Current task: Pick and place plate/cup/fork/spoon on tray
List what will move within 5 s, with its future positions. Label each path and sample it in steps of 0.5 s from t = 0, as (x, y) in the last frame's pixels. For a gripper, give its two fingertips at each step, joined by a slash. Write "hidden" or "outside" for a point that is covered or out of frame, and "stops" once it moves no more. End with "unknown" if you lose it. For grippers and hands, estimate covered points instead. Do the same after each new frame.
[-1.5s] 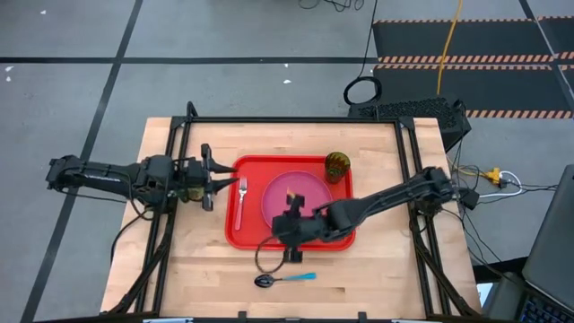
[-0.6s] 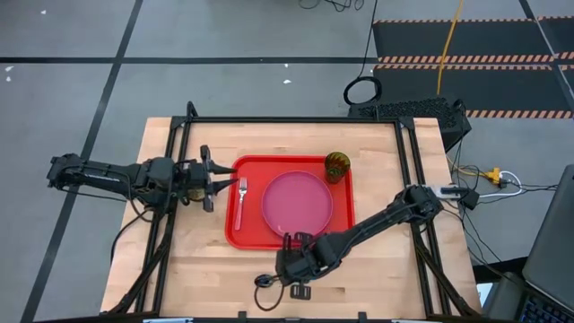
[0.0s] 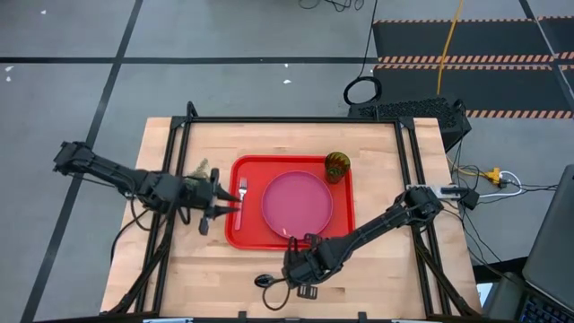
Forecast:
robot's left gripper: (242, 202)/(241, 210) (254, 231)/(252, 239) (268, 263)/(267, 271) (282, 274)/(281, 281) (279, 275)/(279, 283) (281, 275)/(281, 282) (279, 269)/(280, 276) (280, 268)/(280, 276) (276, 280)/(276, 287) (281, 277)/(281, 284) (285, 280)/(286, 287)
robot's right gripper: (301, 272)/(302, 265) (308, 234)/(311, 228) (331, 208)/(335, 202) (338, 202)/(341, 197) stops

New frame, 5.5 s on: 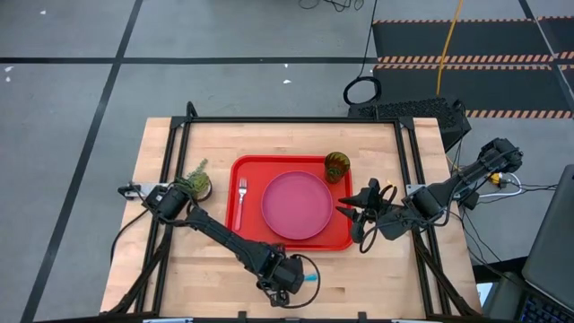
spoon with blue handle: (285, 280) (285, 280) (285, 280) (285, 280) (285, 280) (283, 280) (279, 278) (272, 271) (267, 268) (263, 265) (256, 254)
robot's left gripper: (286, 275)/(287, 282) (286, 275)/(287, 283) (287, 278)/(288, 286) (286, 277)/(286, 285) (284, 280)/(284, 282) (283, 282)/(283, 283) (277, 280)/(277, 280) (271, 274)/(271, 274) (267, 261)/(267, 262) (266, 253)/(266, 253) (256, 247)/(256, 248)

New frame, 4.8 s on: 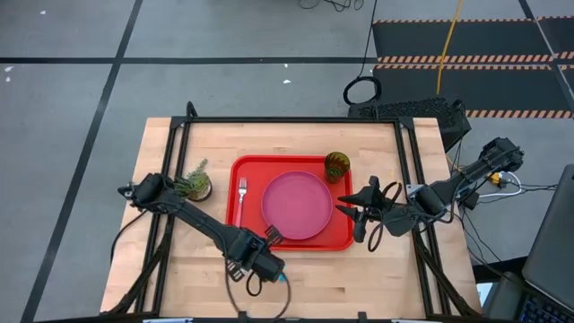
spoon with blue handle: (260, 263) (250, 241) (245, 233) (245, 224) (248, 212) (245, 207) (247, 206) (249, 207) (251, 206) stops
robot's left gripper: (263, 254)/(262, 254) (252, 237)/(251, 237) (241, 223)/(240, 224) (249, 215)/(249, 215) (249, 210)/(248, 210) (244, 205)/(244, 205) (246, 206)/(245, 206) (248, 209)/(248, 209) (251, 205)/(250, 205) stops
robot's right gripper: (336, 204)/(338, 198) (335, 200)/(338, 194) (335, 193)/(338, 187) (333, 184)/(337, 179) (336, 181)/(340, 175) stops

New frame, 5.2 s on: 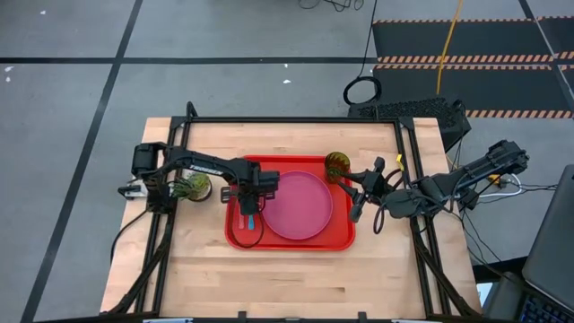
robot's left gripper: (250, 201)/(250, 201) (251, 200)/(251, 200) (253, 200)/(253, 200) (253, 200)/(250, 200) (253, 196)/(250, 196) (255, 189)/(253, 190) (249, 193)/(247, 195) (272, 196)/(272, 199) (248, 169)/(250, 171) (236, 168)/(238, 170) (234, 166)/(236, 168)
robot's right gripper: (337, 179)/(340, 173) (337, 179)/(340, 173) (337, 179)/(340, 173) (336, 181)/(339, 175) (336, 182)/(339, 176) (335, 182)/(339, 176) (333, 184)/(336, 178) (331, 181)/(334, 174) (325, 176)/(327, 169) stops

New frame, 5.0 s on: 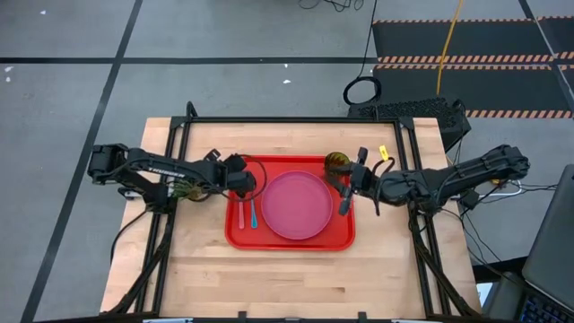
robot's left gripper: (234, 166)/(236, 168) (245, 165)/(246, 167) (268, 171)/(269, 173) (262, 186)/(262, 189) (246, 183)/(248, 185) (224, 171)/(226, 173) (232, 175)/(234, 176) (234, 170)/(236, 171) (233, 172)/(235, 173) stops
robot's right gripper: (322, 173)/(325, 166) (318, 176)/(321, 169) (310, 181)/(312, 174) (290, 179)/(292, 172) (288, 185)/(290, 178) (293, 174)/(294, 167) (306, 166)/(308, 159) (315, 161)/(318, 154) stops

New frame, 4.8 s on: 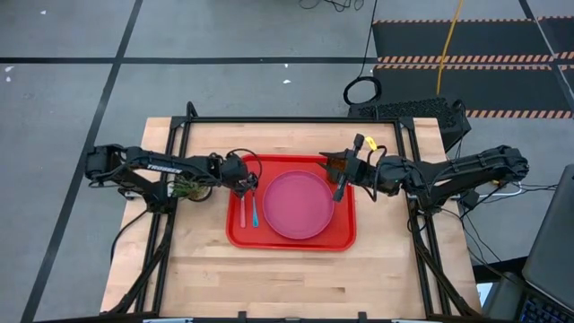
robot's left gripper: (235, 174)/(237, 175) (237, 172)/(239, 174) (236, 171)/(237, 173) (237, 171)/(239, 173) (237, 172)/(239, 174) (239, 172)/(241, 174) (240, 172)/(242, 174) (240, 172)/(242, 174) (242, 172)/(244, 174) (248, 159)/(250, 161) (248, 161)/(250, 163)

